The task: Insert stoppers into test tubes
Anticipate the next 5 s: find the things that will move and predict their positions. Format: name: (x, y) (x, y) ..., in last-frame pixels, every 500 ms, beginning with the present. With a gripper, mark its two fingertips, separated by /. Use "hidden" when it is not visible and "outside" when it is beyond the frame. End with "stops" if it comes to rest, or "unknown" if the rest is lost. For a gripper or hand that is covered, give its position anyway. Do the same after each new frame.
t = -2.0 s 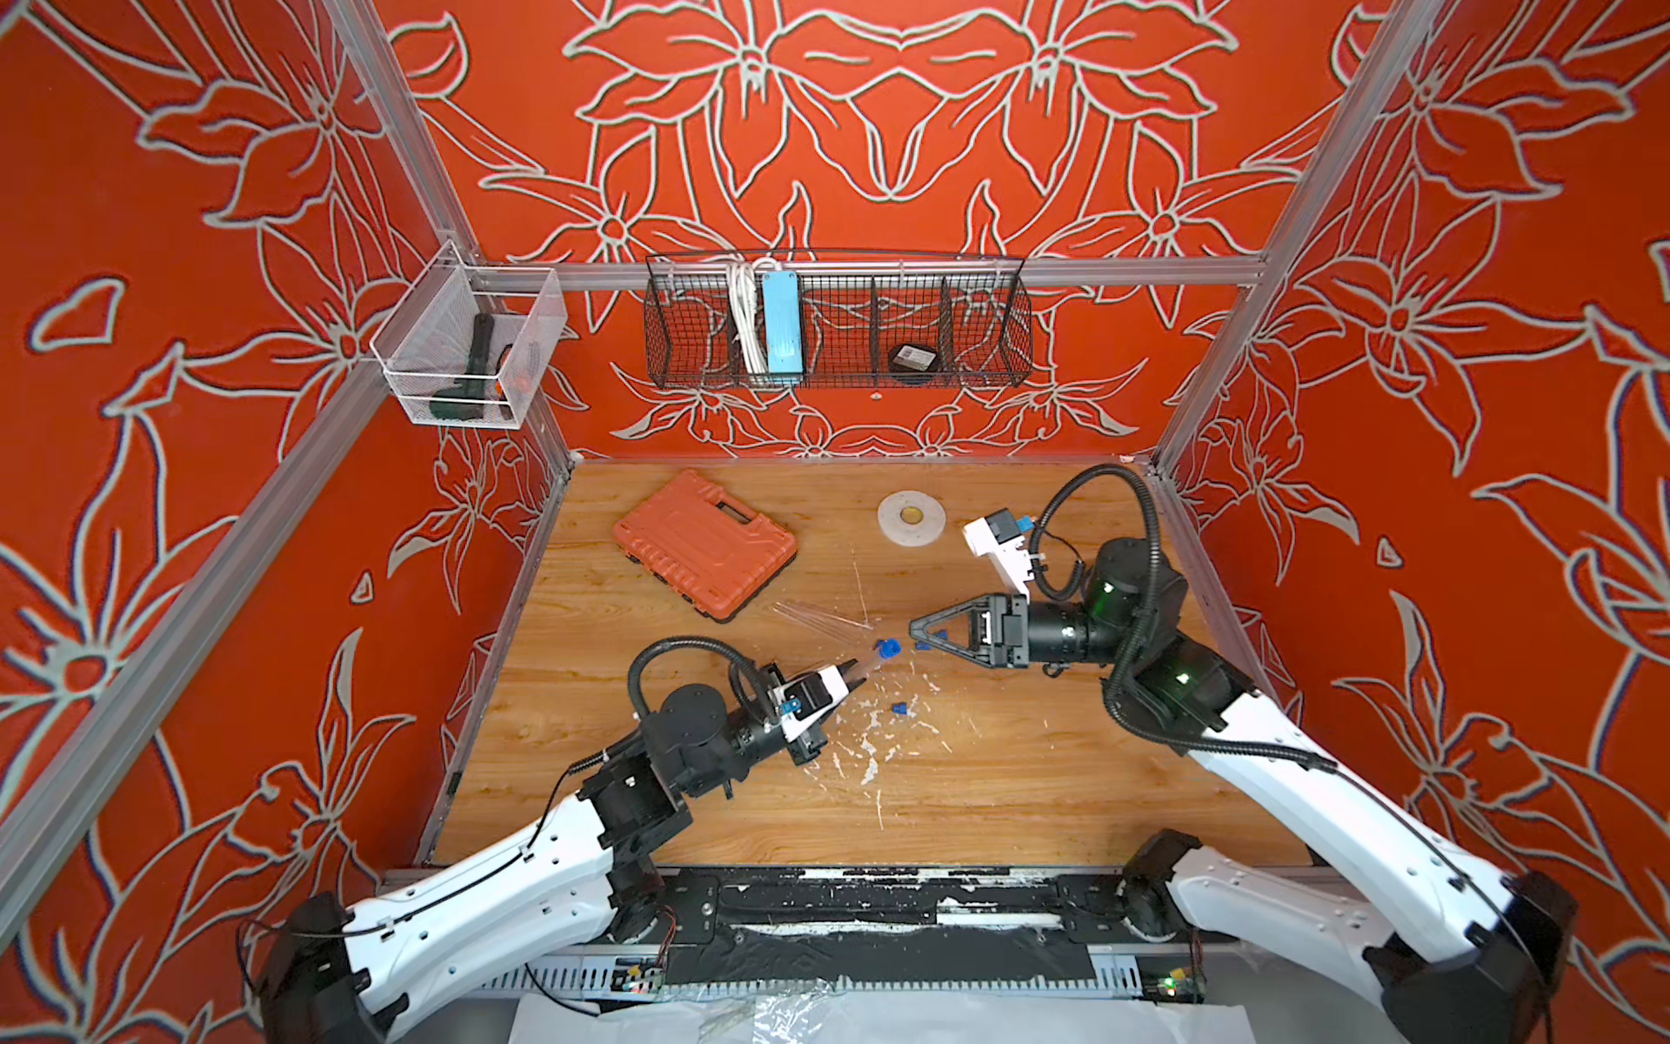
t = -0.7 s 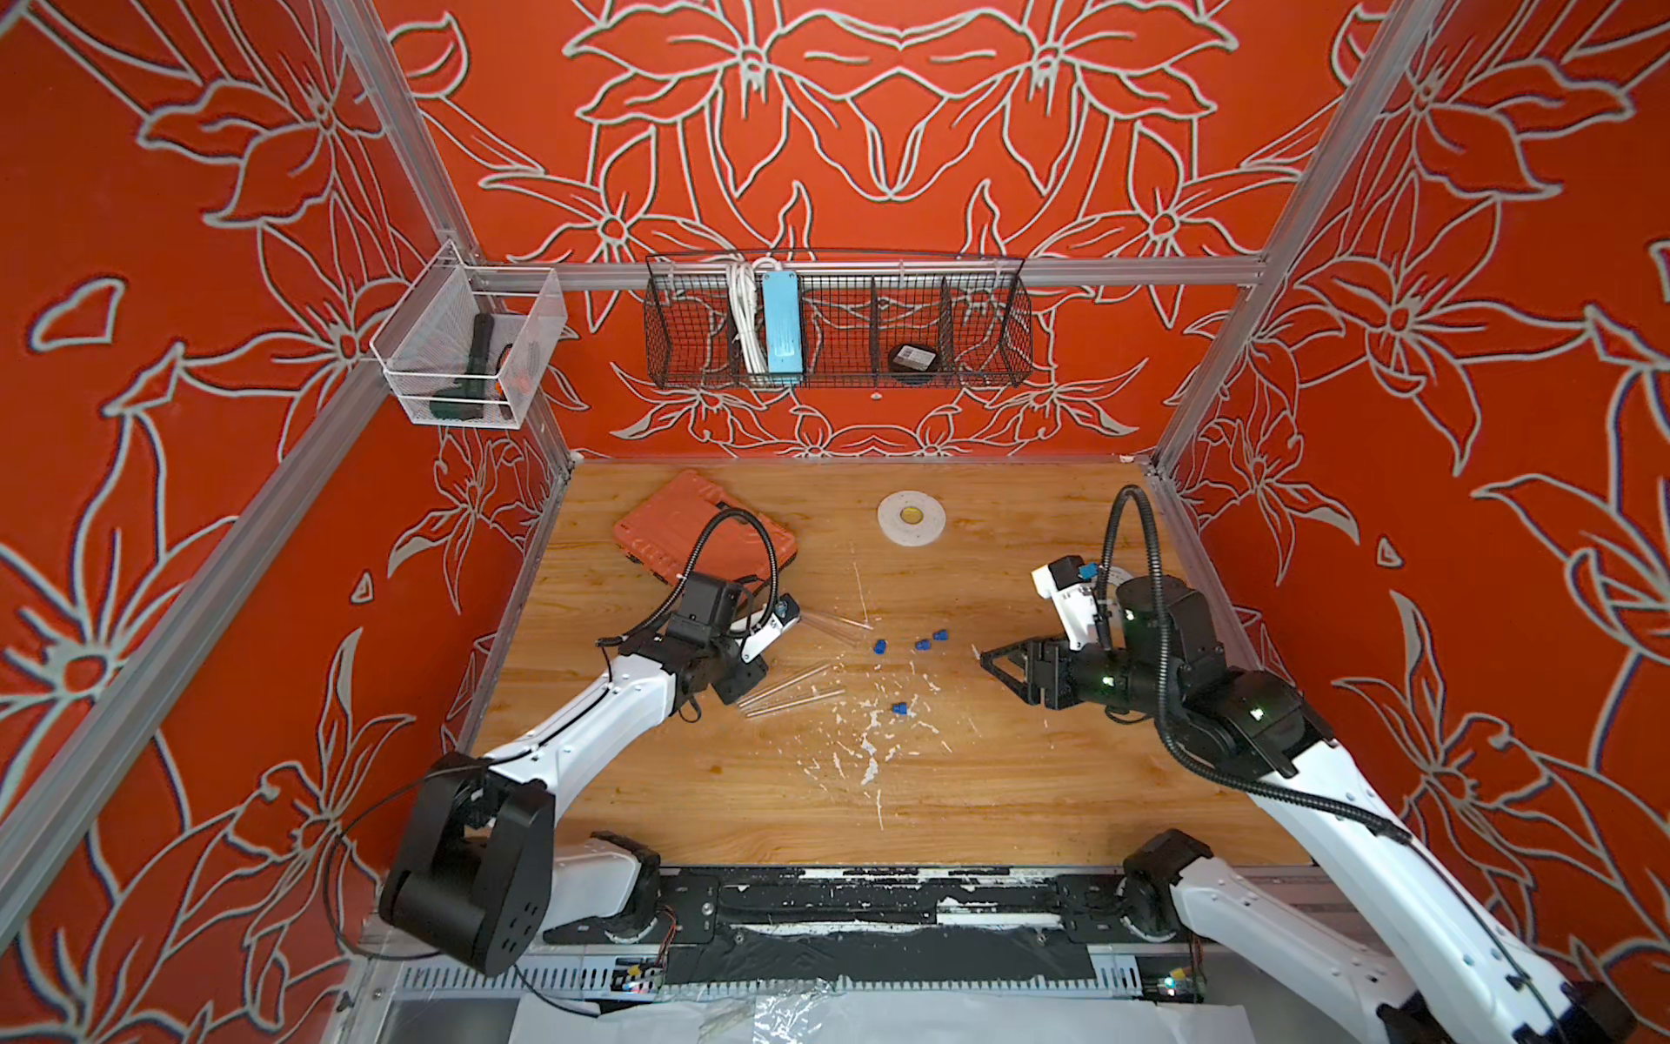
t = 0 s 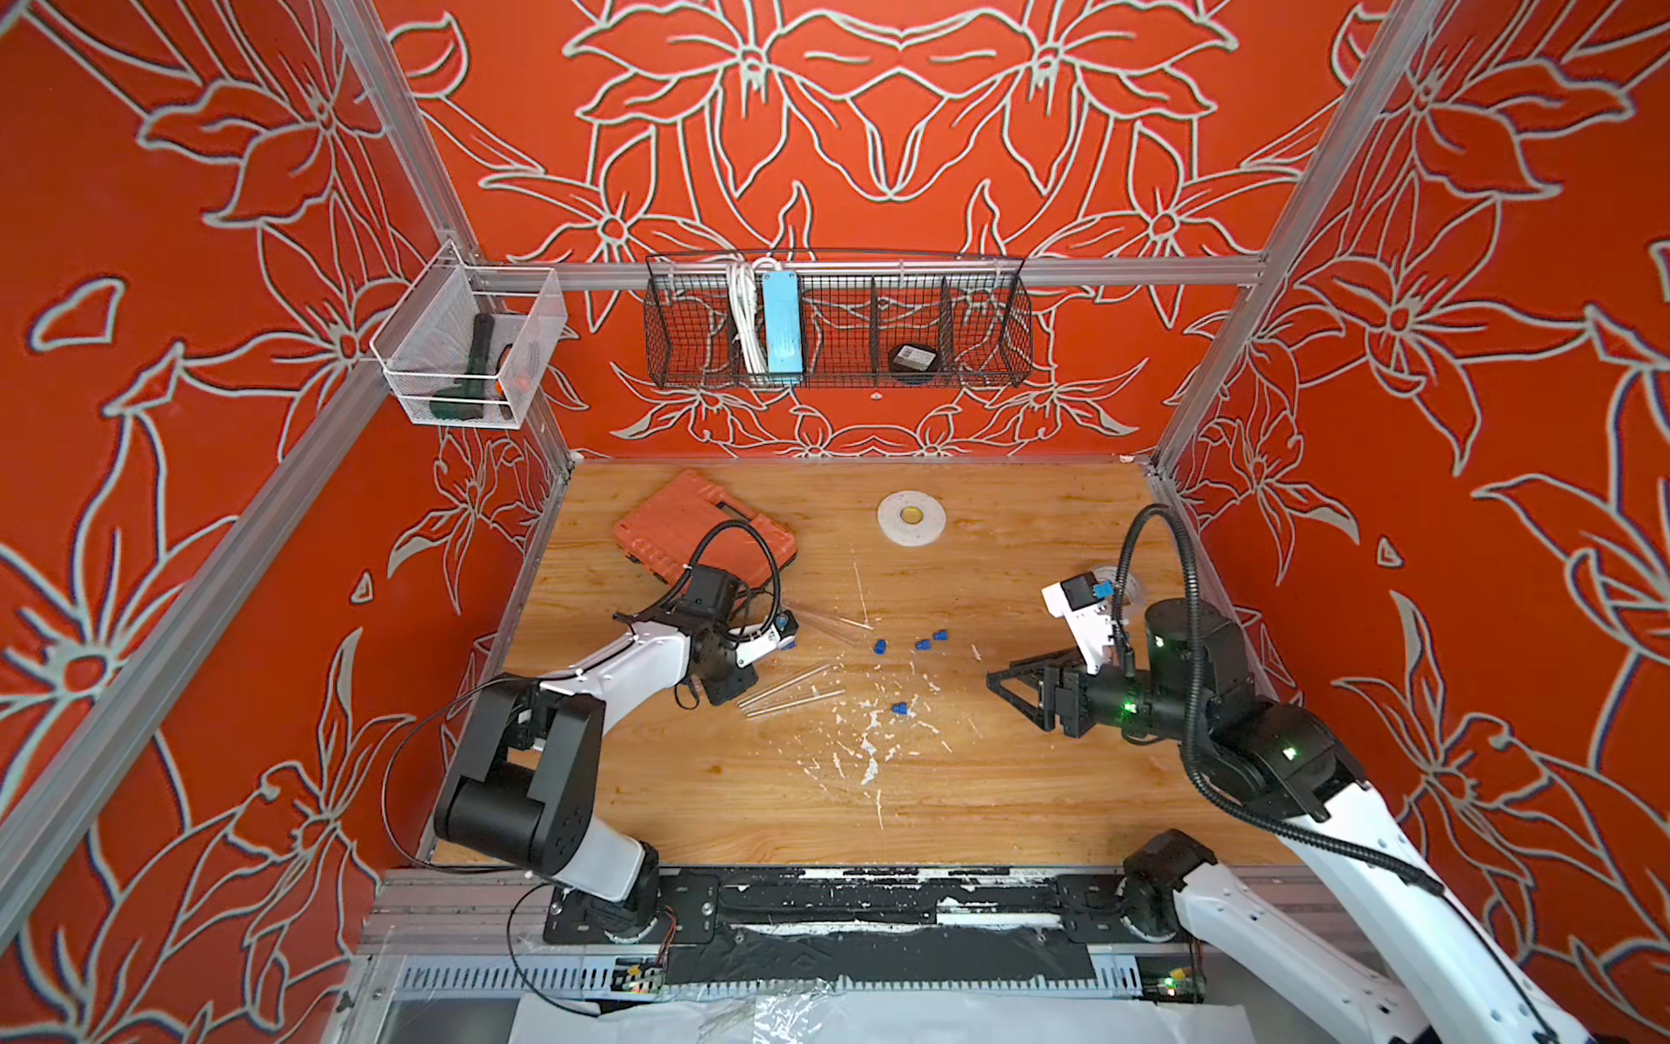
clear test tube: (796, 705) (796, 705) (796, 705) (796, 705) (796, 705) (796, 705) (796, 705) (796, 705) (805, 707) (823, 712) (839, 713)
left gripper: (736, 668)/(746, 679) (736, 668)/(746, 679) (731, 663)/(749, 681) (733, 631)/(751, 650) (780, 682)/(790, 704) (793, 697)/(801, 720) (793, 697)/(801, 718) (795, 700)/(800, 715) (805, 705)/(807, 715) (821, 710)/(824, 720) (837, 710)/(839, 720)
right gripper: (986, 676)/(989, 684) (989, 681)/(991, 691) (991, 684)/(994, 694) (984, 684)/(987, 692) (974, 680)/(976, 688) (971, 679)/(973, 686) (969, 679)/(972, 686) (968, 679)/(971, 688) (960, 685)/(963, 695) (946, 696)/(948, 707) (896, 692)/(894, 707)

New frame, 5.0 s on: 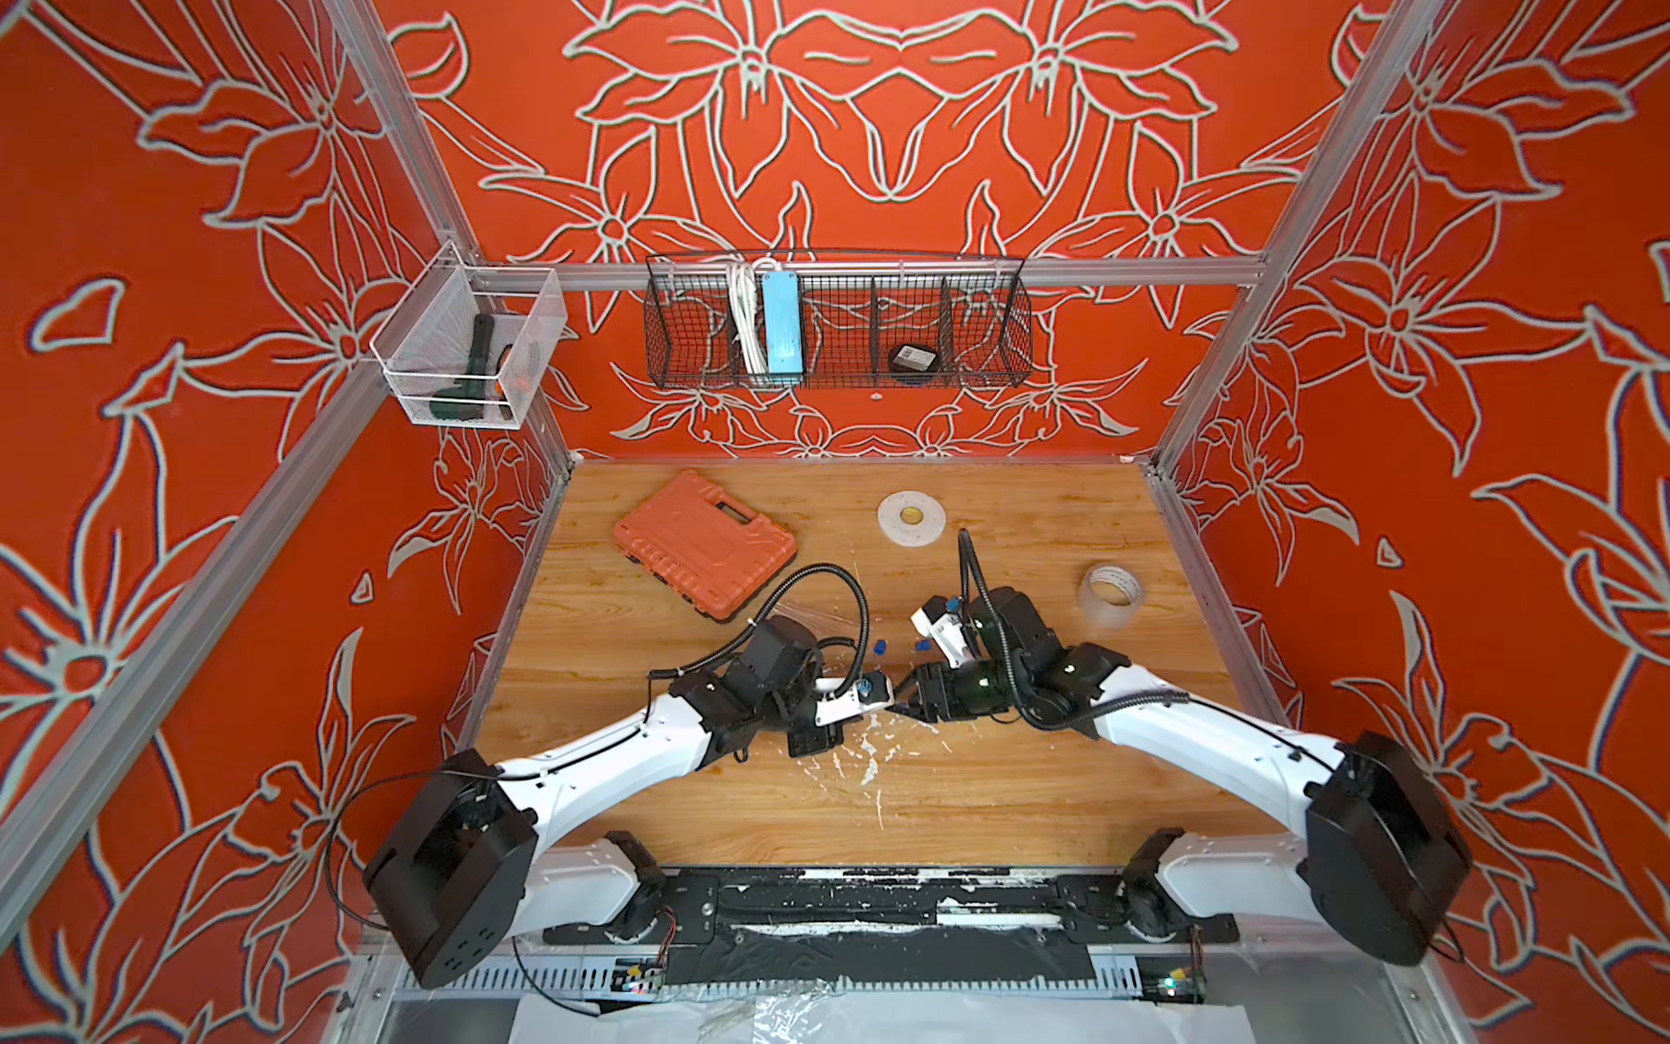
clear test tube: (840, 713) (843, 713) (846, 713) (853, 714) (859, 715) (857, 715) (848, 686) (819, 634) (780, 613) stops
left gripper: (838, 710)/(840, 720) (840, 710)/(843, 720) (843, 710)/(845, 721) (847, 710)/(850, 722) (851, 710)/(854, 723) (852, 710)/(855, 723) (839, 685)/(845, 697) (806, 640)/(817, 650) (767, 621)/(778, 629) stops
right gripper: (892, 692)/(890, 707) (869, 692)/(872, 707) (872, 696)/(874, 710) (882, 704)/(884, 714) (890, 711)/(892, 718) (890, 713)/(892, 720) (910, 680)/(915, 689) (933, 652)/(941, 665) (918, 705)/(918, 723) (911, 703)/(910, 720) (904, 701)/(902, 717)

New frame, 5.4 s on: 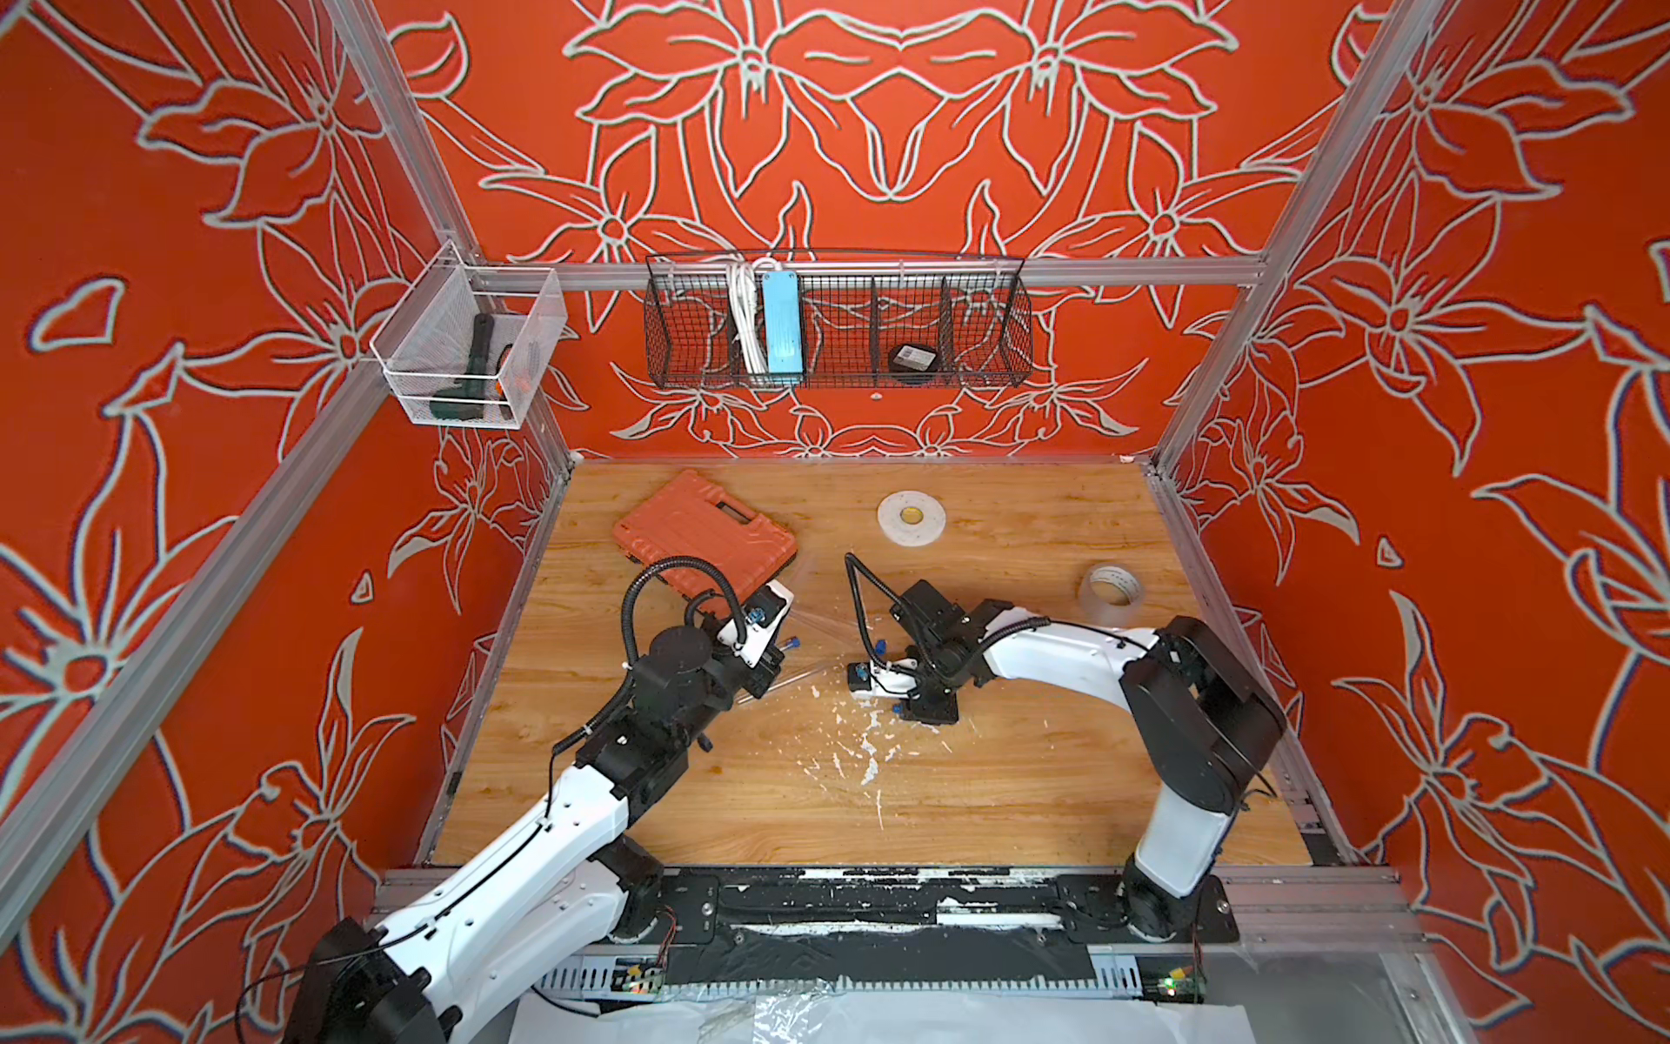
clear test tube: (780, 613) (780, 613) (786, 619) (812, 649) (830, 698) (837, 705) (838, 705) (838, 705) (838, 705) (838, 705) (840, 721)
left gripper: (767, 621)/(778, 629) (767, 621)/(778, 629) (772, 625)/(782, 633) (795, 648)/(802, 659) (816, 691)/(817, 704) (819, 695)/(821, 708) stops
right gripper: (898, 699)/(895, 715) (898, 702)/(898, 713) (909, 695)/(908, 706) (930, 692)/(928, 703) (922, 708)/(922, 721) (906, 716)/(906, 729) (901, 717)/(902, 730) (898, 715)/(901, 728) (895, 713)/(898, 726) (893, 713)/(895, 726) (897, 731)/(897, 744)

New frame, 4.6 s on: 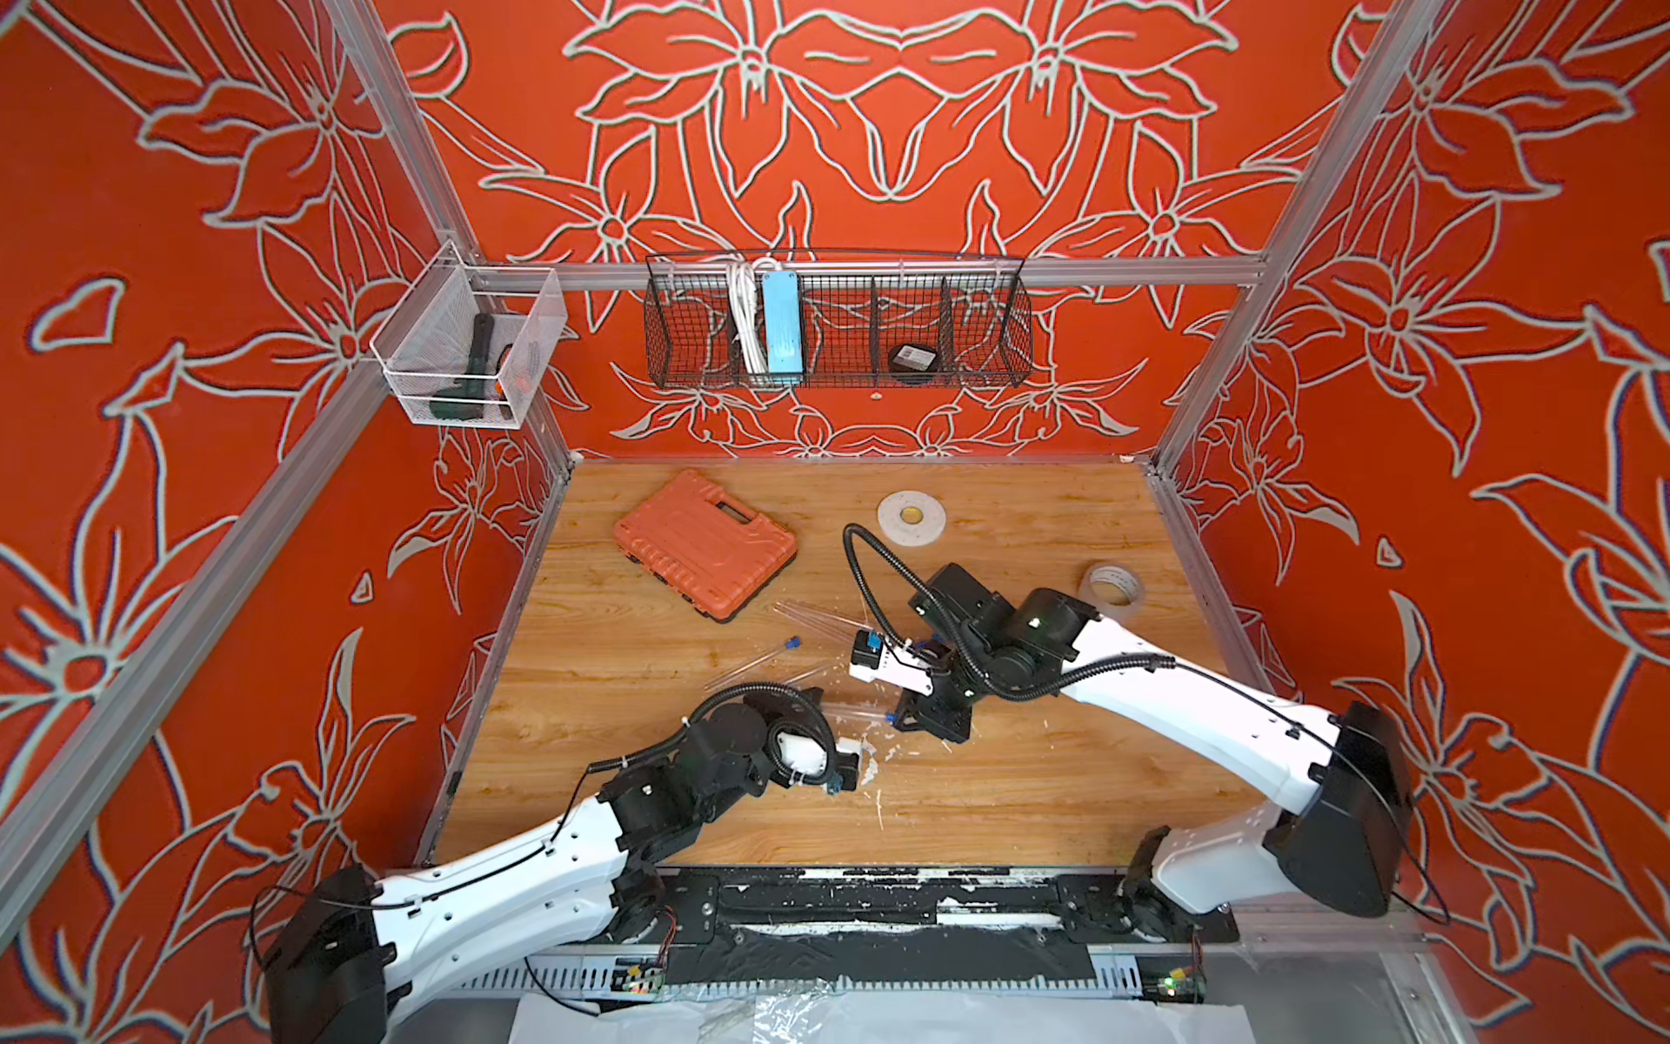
clear test tube: (838, 705) (840, 726) (839, 725) (834, 732) (832, 739) (845, 741) (815, 716) (770, 680) (740, 643) stops
blue stopper: (890, 718) (895, 741) (891, 742) (884, 749) (882, 757) (898, 760) (865, 719) (819, 659) (786, 615) (777, 622) (775, 625)
left gripper: (819, 689)/(822, 705) (822, 702)/(819, 720) (824, 701)/(821, 719) (819, 709)/(816, 728) (819, 717)/(816, 736) (830, 715)/(825, 736) (800, 703)/(801, 720) (754, 685)/(760, 698) (722, 650)/(730, 661) stops
right gripper: (892, 713)/(895, 726) (898, 736)/(898, 749) (894, 737)/(897, 750) (888, 743)/(891, 756) (881, 745)/(884, 760) (874, 713)/(869, 736) (936, 664)/(920, 696) (954, 658)/(936, 684) stops

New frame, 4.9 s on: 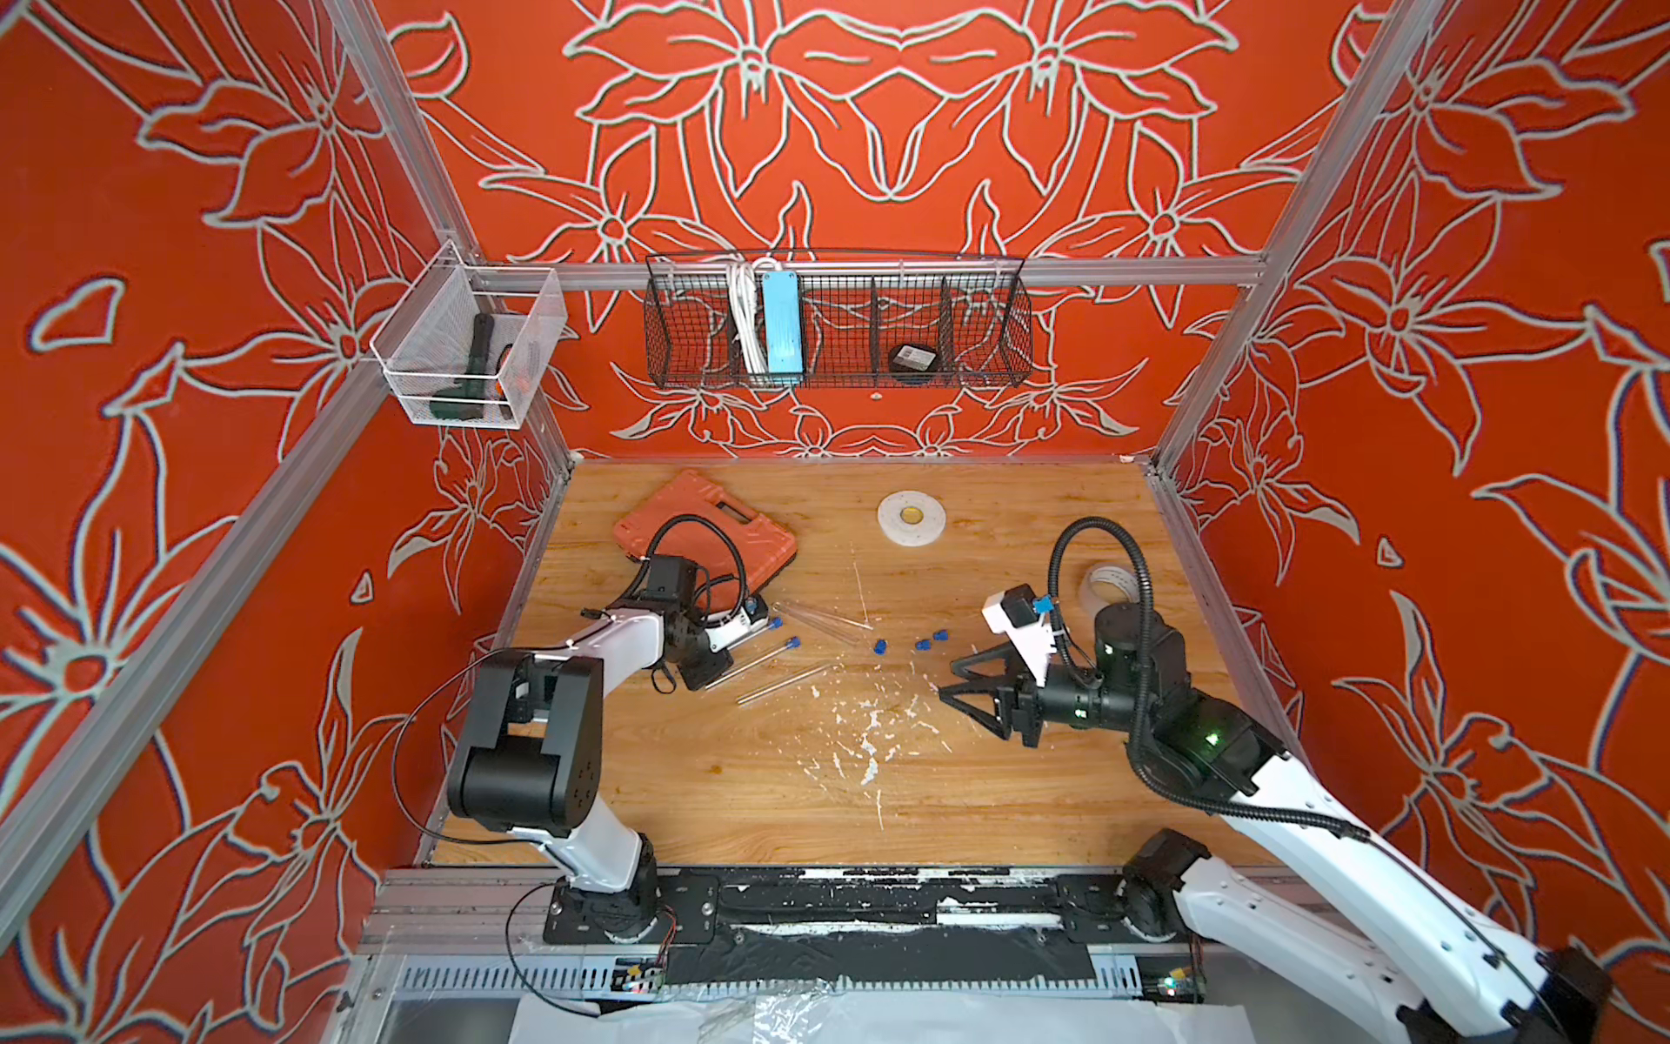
clear test tube: (783, 686) (783, 686) (783, 686) (783, 686) (783, 686) (783, 686) (783, 686) (783, 686) (783, 686) (804, 681) (827, 692)
left gripper: (715, 655)/(723, 666) (712, 652)/(728, 671) (712, 634)/(730, 652) (749, 654)/(767, 673) (777, 685)/(792, 705) (775, 682)/(789, 700) (770, 682)/(783, 699) (774, 683)/(781, 695) (775, 684)/(780, 694) (796, 681)/(801, 692) (819, 692)/(825, 702)
right gripper: (952, 663)/(937, 692) (952, 663)/(937, 692) (950, 665)/(935, 694) (952, 667)/(935, 693) (955, 668)/(937, 692) (955, 668)/(937, 692) (955, 668)/(937, 692) (955, 668)/(937, 692) (955, 668)/(937, 692) (939, 660)/(929, 671) (892, 658)/(887, 668)

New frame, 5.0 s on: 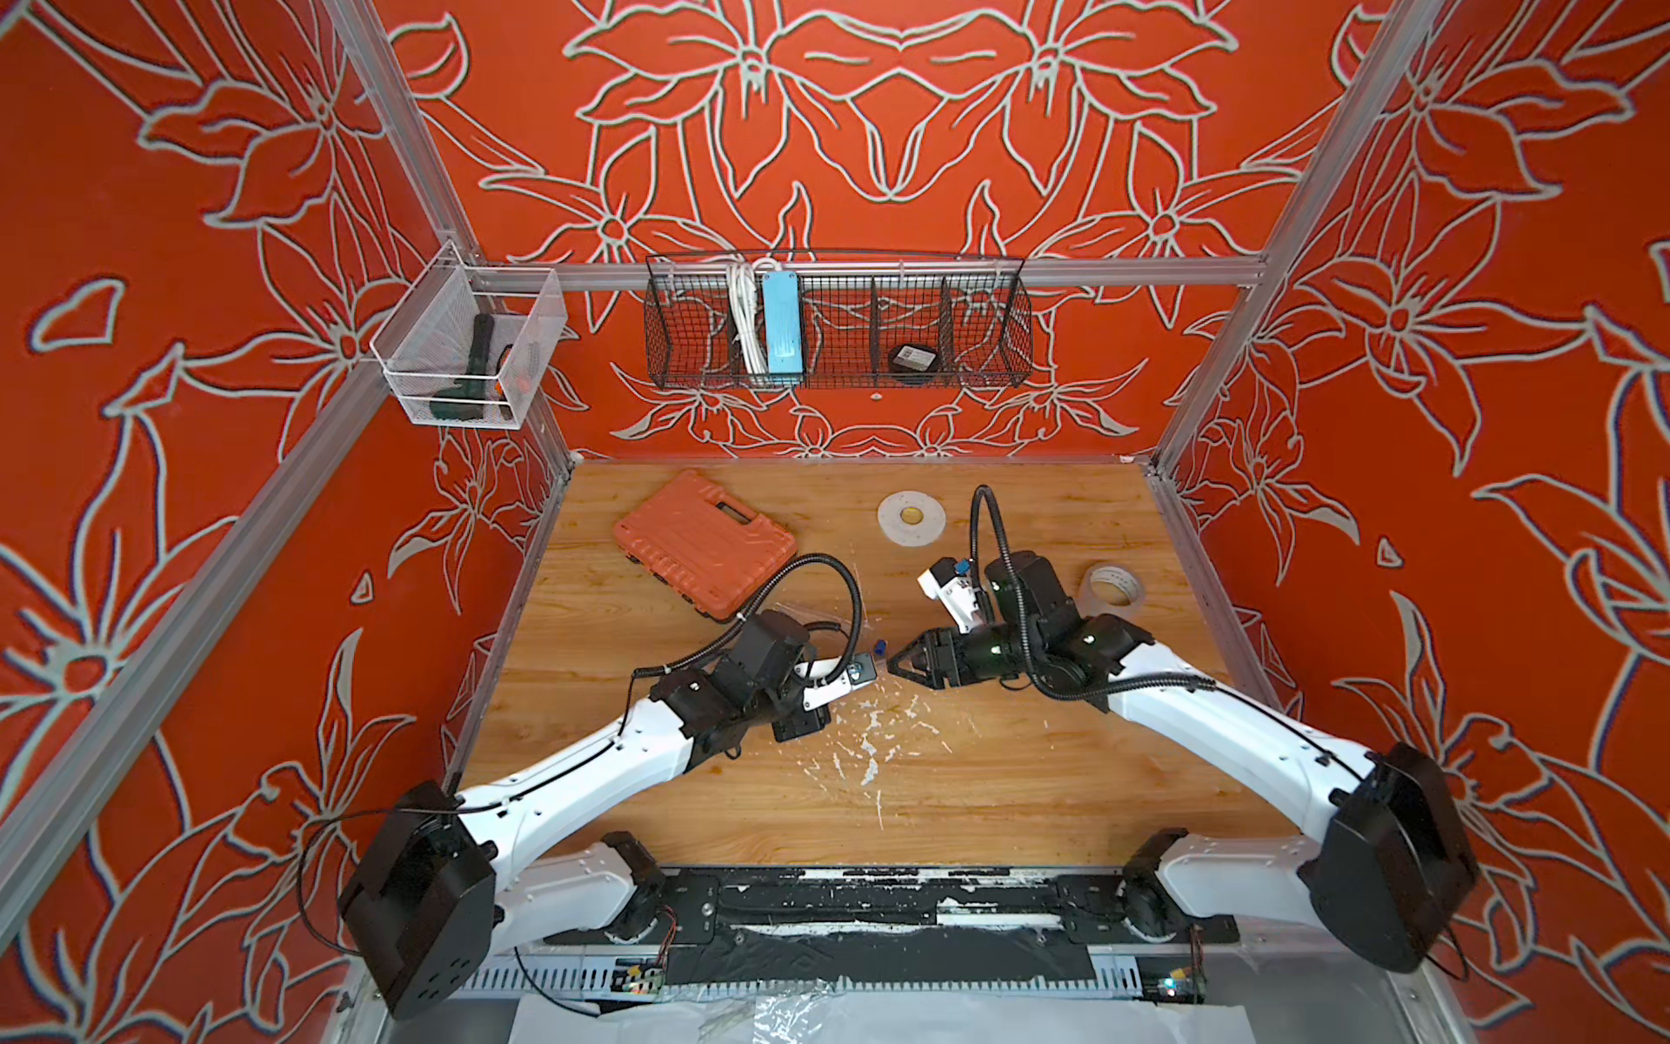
clear test tube: (827, 692) (832, 697) (832, 697) (835, 697) (838, 699) (838, 699) (838, 699) (835, 678) (791, 620) stops
left gripper: (819, 692)/(825, 702) (827, 694)/(832, 705) (827, 694)/(832, 705) (830, 694)/(835, 705) (830, 697)/(836, 707) (832, 697)/(838, 707) (832, 697)/(838, 707) (825, 680)/(833, 690) (781, 632)/(791, 640) stops
right gripper: (892, 658)/(887, 668) (872, 666)/(874, 681) (866, 668)/(872, 684) (866, 668)/(872, 684) (867, 673)/(872, 687) (869, 682)/(874, 692) (869, 684)/(874, 694) (908, 640)/(911, 650) (879, 642)/(887, 655) (864, 645)/(882, 652) (861, 652)/(882, 655)

